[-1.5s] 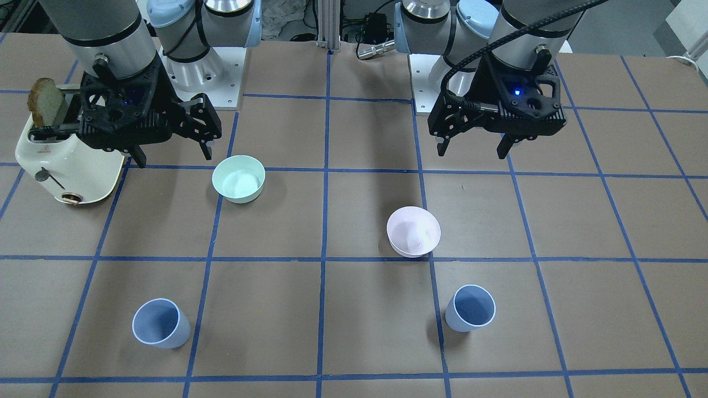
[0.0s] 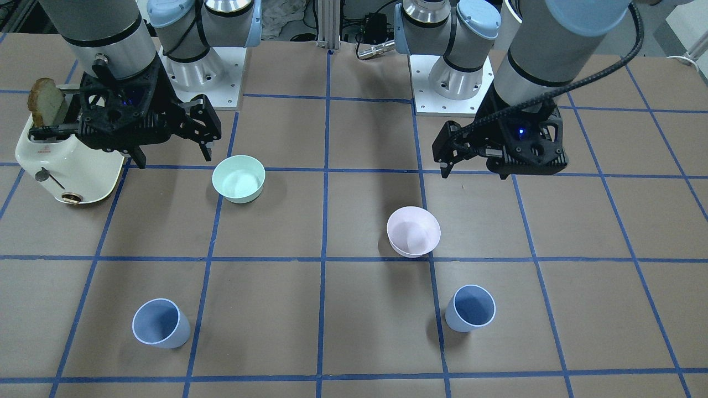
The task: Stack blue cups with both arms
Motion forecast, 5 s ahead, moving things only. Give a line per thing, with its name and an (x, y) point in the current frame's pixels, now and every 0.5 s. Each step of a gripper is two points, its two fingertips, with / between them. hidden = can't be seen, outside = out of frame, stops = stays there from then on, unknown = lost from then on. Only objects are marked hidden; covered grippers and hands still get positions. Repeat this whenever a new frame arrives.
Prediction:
blue cup: (470, 308) (470, 308) (470, 308) (470, 308) (460, 306) (420, 295) (350, 273) (329, 264) stops
blue cup: (160, 324) (160, 324) (160, 324) (160, 324) (160, 324) (160, 324) (160, 324) (171, 310) (186, 290) (244, 261) (315, 229)
robot's left gripper: (499, 174)/(446, 173) (500, 233)/(448, 233) (494, 292)/(446, 293) (485, 303)/(445, 304) (460, 307)/(458, 307) (391, 296)/(388, 296) (317, 267)/(315, 267) (318, 254)/(310, 255) (354, 232)/(309, 235) (422, 156)/(369, 152) (459, 139)/(407, 136)
robot's right gripper: (208, 158)/(148, 165) (207, 159)/(147, 165) (191, 180)/(131, 186) (168, 238)/(111, 241) (161, 299)/(108, 302) (160, 316)/(110, 317) (157, 318)/(124, 319) (140, 319)/(138, 319) (154, 295)/(151, 295) (251, 243)/(249, 243) (321, 208)/(319, 208)

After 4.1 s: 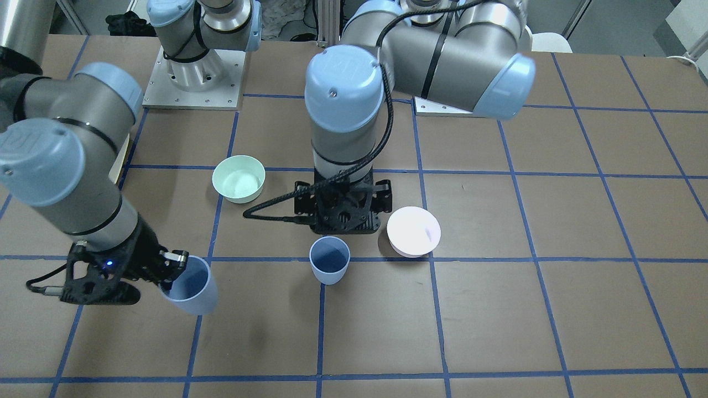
blue cup: (189, 285) (260, 254) (330, 223) (340, 223) (336, 231) (332, 238) (331, 246) stops
robot's left gripper: (368, 219)/(319, 221) (434, 143)/(381, 140) (461, 139)/(409, 136) stops
robot's right gripper: (169, 285)/(166, 285) (275, 231)/(272, 231) (323, 208)/(321, 208) (317, 217)/(315, 217) (315, 225)/(312, 225) (312, 232)/(310, 232) (308, 238)/(306, 237) (320, 247)/(288, 243) (261, 244)/(204, 242) (211, 187)/(148, 194) (203, 180)/(142, 189)

